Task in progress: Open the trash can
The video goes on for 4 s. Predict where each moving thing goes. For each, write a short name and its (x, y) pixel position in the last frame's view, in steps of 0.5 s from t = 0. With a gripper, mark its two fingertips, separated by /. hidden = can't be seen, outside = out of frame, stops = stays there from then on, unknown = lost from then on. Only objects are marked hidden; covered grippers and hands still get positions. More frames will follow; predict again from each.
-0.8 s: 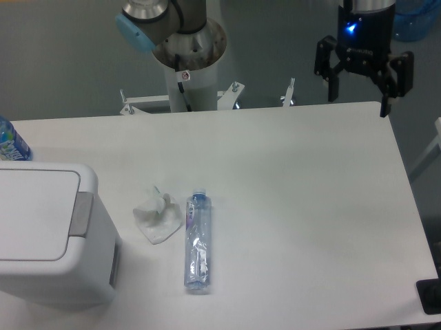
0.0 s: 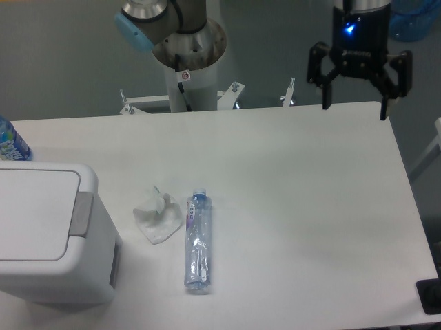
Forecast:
gripper: (386, 113)/(333, 105) (339, 143)/(281, 140) (263, 185)/(205, 179) (206, 211)/(152, 199) (176, 224)/(121, 213) (148, 227)/(94, 216) (143, 230)/(89, 219) stops

